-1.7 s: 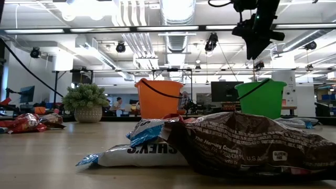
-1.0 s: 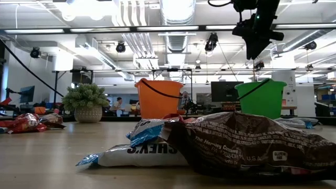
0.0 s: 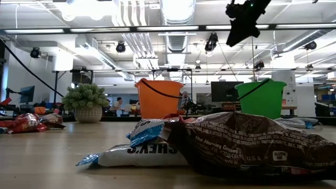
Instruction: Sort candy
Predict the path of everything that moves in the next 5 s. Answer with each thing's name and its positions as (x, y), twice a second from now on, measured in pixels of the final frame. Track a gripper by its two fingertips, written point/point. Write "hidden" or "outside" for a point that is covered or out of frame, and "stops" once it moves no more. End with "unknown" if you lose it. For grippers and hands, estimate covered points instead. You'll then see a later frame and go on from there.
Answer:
robot's left gripper: outside outside (119, 2)/(120, 1) (111, 15)/(112, 15) (110, 25)/(111, 24) (112, 25)/(113, 25) (114, 24)/(115, 24) (115, 23)/(116, 22) (118, 15)/(119, 13) outside outside
robot's right gripper: (226, 45)/(229, 47) (214, 48)/(217, 50) (195, 55)/(199, 57) (188, 66)/(193, 67) (198, 61)/(202, 63) (224, 50)/(228, 51) (235, 45)/(240, 48) (253, 41)/(257, 45) (246, 38)/(249, 43) stops

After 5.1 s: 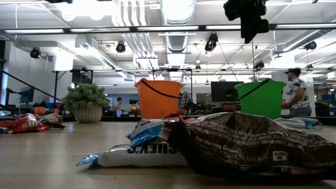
small brown candy packet: (52, 121) (52, 121) (52, 121) (52, 121) (52, 121) (52, 121) (52, 121) (52, 121) (52, 121) (54, 117) (56, 112)
robot's left gripper: (71, 3)/outside (50, 31)/(47, 22) (54, 49)/(48, 44) (59, 57)/(51, 51) (66, 69)/(57, 64) (63, 92)/(52, 88) (56, 110)/(43, 107) (61, 113)/(48, 111) (59, 117)/(45, 115) (54, 124)/(41, 121) (44, 123)/(43, 123)
robot's right gripper: (242, 37)/(245, 42) (240, 37)/(245, 42) (256, 34)/(260, 39) stops

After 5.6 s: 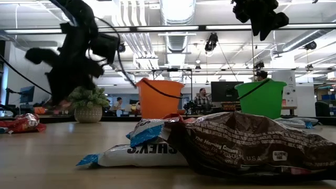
small brown candy packet: (59, 106) (97, 62) (120, 30) (130, 27) (145, 17) (151, 10) (153, 10) (154, 12) (154, 9) stops
robot's left gripper: (58, 106)/(58, 106) (97, 62)/(97, 62) (118, 32)/(118, 32) (129, 28)/(129, 28) (147, 16)/(147, 16) (152, 10)/(152, 10) (154, 10)/(154, 10) (155, 14)/(155, 14) (156, 6)/(156, 6) (155, 7)/(155, 7) (154, 8)/(154, 8)
robot's right gripper: (256, 34)/(261, 39) (255, 36)/(260, 41) (249, 42)/(253, 47) (209, 26)/(215, 38) outside/(180, 11) outside/(167, 5) outside/(160, 7) outside/(158, 10) (156, 1)/(158, 10) (156, 1)/(158, 10) outside/(160, 9)

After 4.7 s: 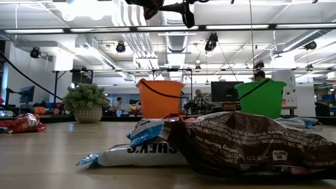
small brown candy packet: (153, 7) (153, 7) (153, 7) (154, 6) (197, 10) (251, 9) (303, 1) hidden hidden hidden hidden
robot's left gripper: (154, 7)/(154, 7) (154, 7)/(154, 7) (154, 7)/(154, 7) (148, 6)/(147, 3) (136, 5)/outside (131, 9)/(128, 4) (126, 11)/(123, 7) (125, 13)/(121, 9) (121, 14)/(118, 10) (119, 14)/(115, 10) (115, 13)/(111, 8)
robot's right gripper: outside/(159, 8) (158, 1)/(160, 6) (159, 3)/(159, 3) (163, 1)/(163, 1) (201, 3)/(201, 3) outside outside outside outside outside outside

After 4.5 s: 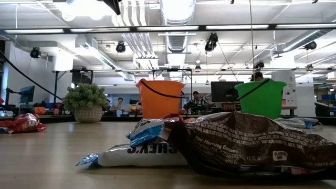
robot's left gripper: (119, 14)/(115, 10) (115, 13)/(111, 8) (110, 13)/(105, 7) (111, 13)/(105, 7) (111, 13)/(104, 7) (110, 18)/(106, 17) (109, 19)/(107, 18) (108, 24)/(109, 24) (110, 32)/(110, 33) (108, 32)/(108, 33) (108, 32)/(107, 33)
robot's right gripper: outside outside outside (281, 5)/(290, 14) (273, 48)/(279, 50) (284, 71)/(289, 73) (305, 83)/(310, 84) (304, 91)/(309, 94) (297, 101)/(304, 104) (302, 115)/(309, 118) (305, 119)/(312, 120)

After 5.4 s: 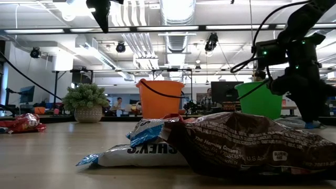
white and blue candy bar: (306, 123) (292, 107) (239, 59) (223, 56) (205, 53) (178, 52) hidden hidden hidden hidden hidden
robot's left gripper: (107, 32)/(106, 33) (107, 32)/(106, 33) (104, 33)/(105, 34) (102, 35)/(103, 36) (102, 34)/(102, 35) (100, 32)/(100, 33) (98, 29)/(98, 30) (98, 29)/(98, 30) (98, 29)/(98, 30) (100, 23)/(101, 19) (77, 24)/(75, 17)
robot's right gripper: (314, 123)/(315, 123) (297, 104)/(297, 104) (241, 60)/(241, 60) (229, 48)/(229, 48) (205, 56)/(205, 56) (180, 54)/(180, 54) (162, 49)/(163, 51) (166, 50)/(169, 54) (170, 52)/(174, 56) (181, 51)/(184, 56) (186, 51)/(190, 56)

